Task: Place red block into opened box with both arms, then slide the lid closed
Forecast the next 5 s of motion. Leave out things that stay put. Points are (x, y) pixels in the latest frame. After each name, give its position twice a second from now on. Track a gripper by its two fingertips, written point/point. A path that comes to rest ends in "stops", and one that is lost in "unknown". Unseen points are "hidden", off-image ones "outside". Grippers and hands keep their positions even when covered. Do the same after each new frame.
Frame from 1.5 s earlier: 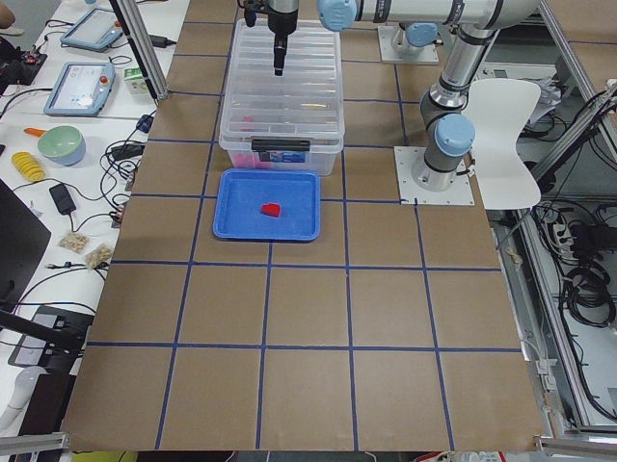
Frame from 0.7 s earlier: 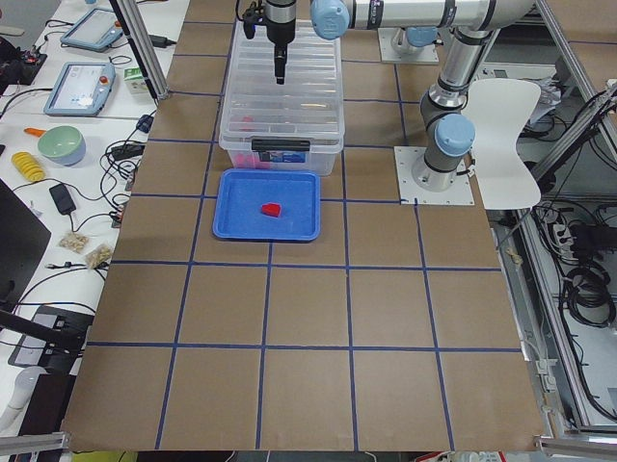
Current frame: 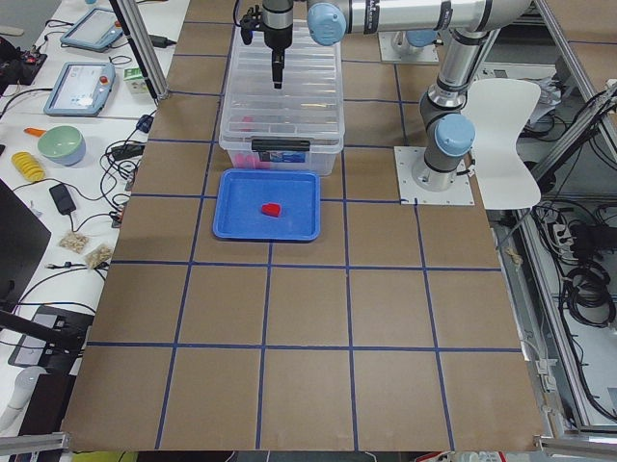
clear ribbed plastic lid: (283, 78) (283, 78) (283, 78) (283, 78) (283, 78) (283, 78) (283, 78) (283, 78) (284, 73) (284, 67) (284, 61)
robot's right gripper: outside outside outside (289, 2)/outside (281, 13)/(285, 1) (281, 19)/(285, 7) (280, 24)/(284, 12) (280, 26)/(284, 14) (280, 24)/(283, 12) (279, 21)/(281, 8) (279, 14)/(280, 1)

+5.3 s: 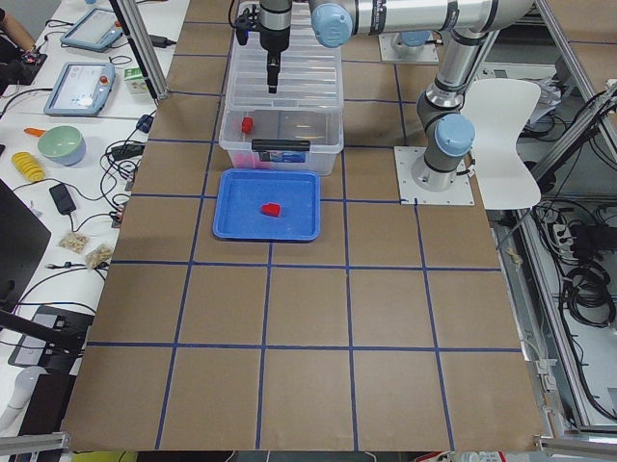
red block: (271, 210) (271, 210) (271, 210) (271, 210) (271, 210) (271, 210) (270, 204) (261, 167) (253, 130) (255, 119) (264, 122)
robot's left gripper: (273, 92)/(275, 72) (268, 130)/(269, 105) (266, 175)/(269, 149) (264, 204)/(267, 179) (268, 216)/(272, 191) (272, 219)/(275, 197) (273, 215)/(274, 205) (262, 200)/(264, 191) (255, 146)/(257, 137) (261, 106)/(262, 98) (269, 123)/(271, 115)
robot's right gripper: (279, 9)/outside (280, 2)/outside outside outside outside outside outside outside outside outside outside

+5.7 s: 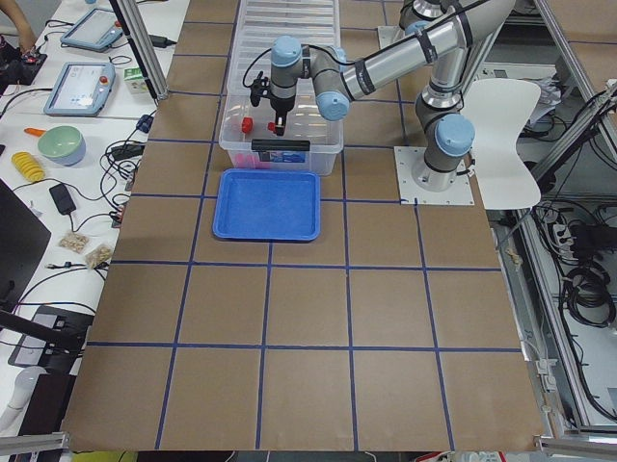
robot's left gripper: (281, 135)/(282, 127) (286, 139)/(287, 131) (287, 141)/(289, 132) (282, 139)/(284, 126) (273, 110)/(276, 91) (281, 64)/(284, 45) (282, 61)/(286, 41) (279, 74)/(284, 55) (278, 81)/(283, 62) (282, 76)/(287, 57) (284, 77)/(290, 59)

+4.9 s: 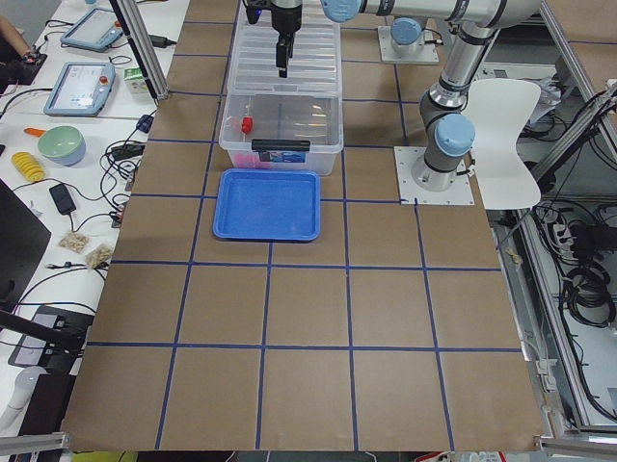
clear ribbed plastic lid: (285, 43) (285, 50) (285, 59) (284, 67) (284, 74) stops
robot's right gripper: outside outside (294, 7)/outside (293, 15)/(295, 3) (291, 20)/(294, 8) (291, 23)/(294, 10) (289, 20)/(292, 7) outside outside outside outside

